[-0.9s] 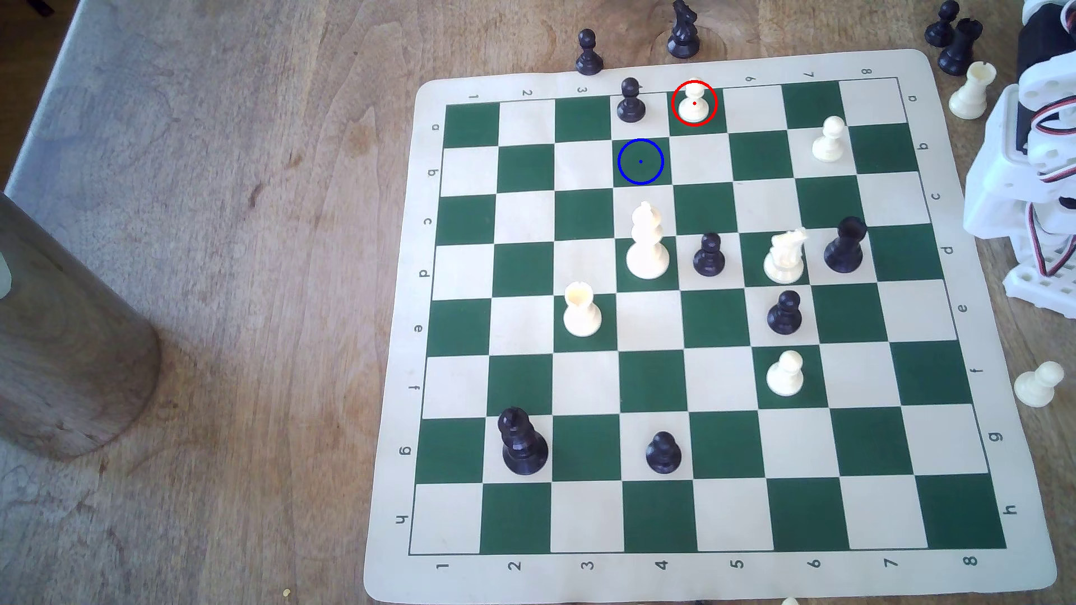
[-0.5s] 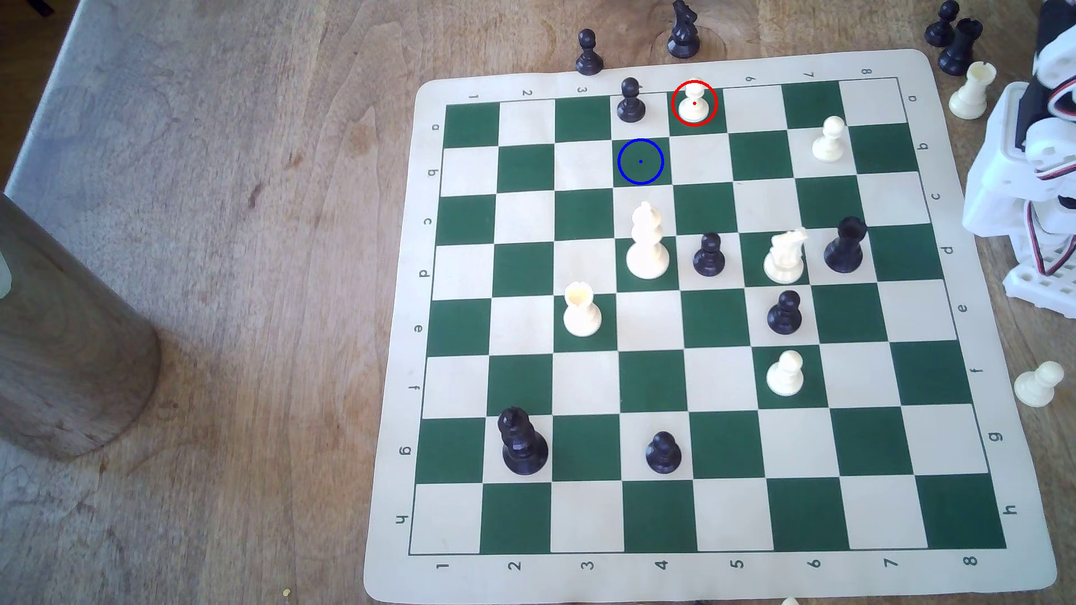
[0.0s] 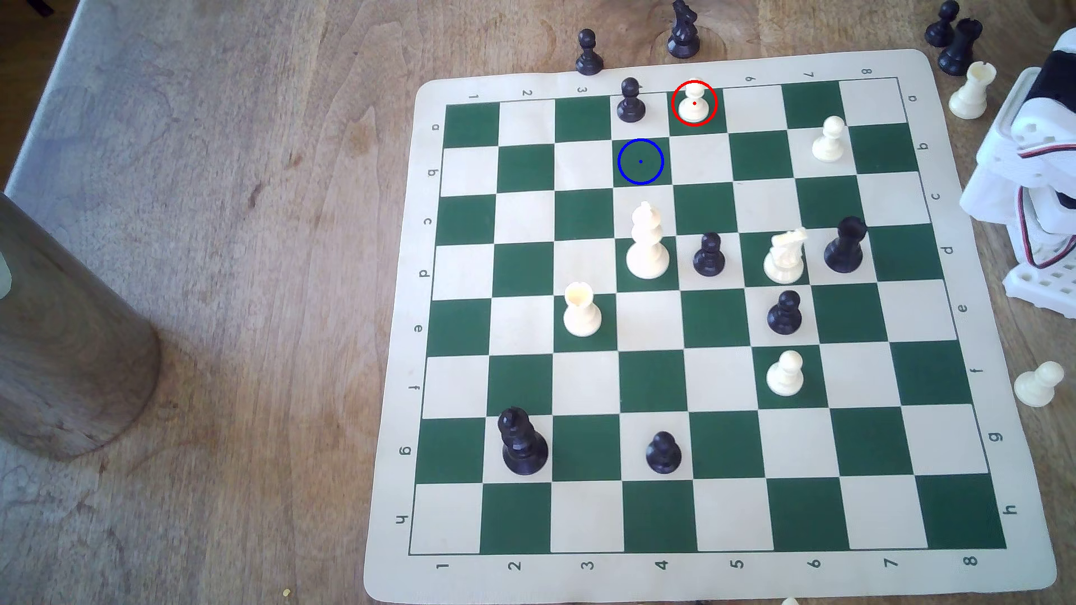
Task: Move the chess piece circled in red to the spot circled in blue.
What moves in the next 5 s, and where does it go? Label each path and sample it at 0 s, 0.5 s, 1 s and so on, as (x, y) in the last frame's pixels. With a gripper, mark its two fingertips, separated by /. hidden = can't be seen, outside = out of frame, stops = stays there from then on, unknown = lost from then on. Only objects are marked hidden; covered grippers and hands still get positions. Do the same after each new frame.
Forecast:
gripper: outside outside (838, 41)/(838, 41) (784, 58)/(788, 54) (739, 69)/(749, 61) (713, 86)/(727, 75) (691, 112)/(705, 99) (682, 111)/(696, 97) (672, 93)/(687, 77) (666, 91)/(678, 78) (670, 96)/(677, 89)

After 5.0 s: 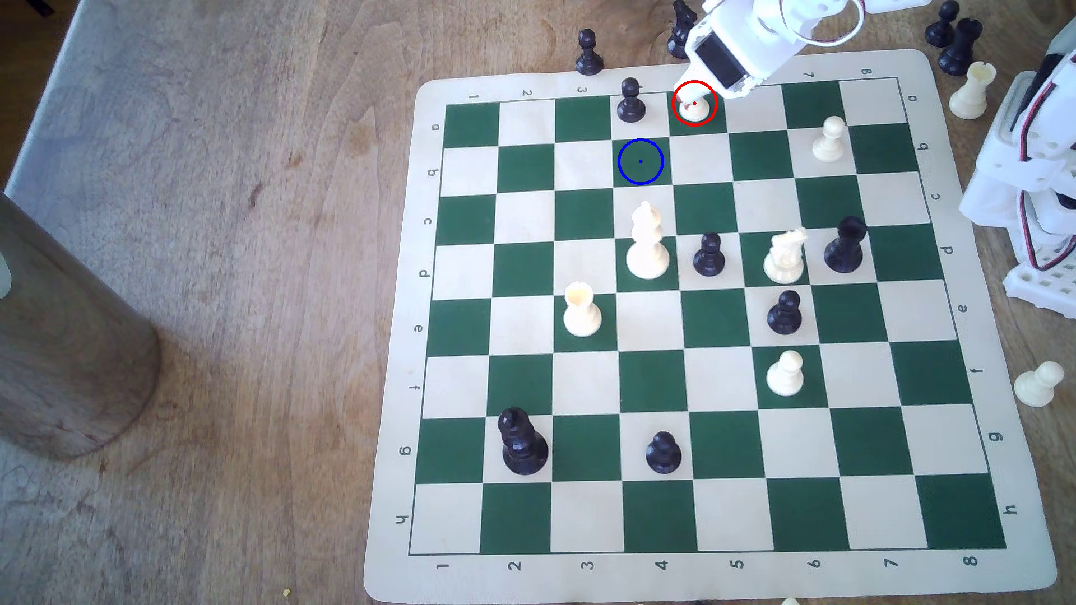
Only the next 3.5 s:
white pawn: (694, 102) (696, 102) (696, 82) (651, 105) (638, 137) (639, 150) stops
gripper: (670, 96)/(677, 89) (673, 98)/(679, 92) (675, 77)/(681, 71) (627, 101)/(632, 94) (618, 141)/(623, 134) (615, 153)/(620, 146) (618, 152)/(632, 130) (677, 145)/(692, 117)

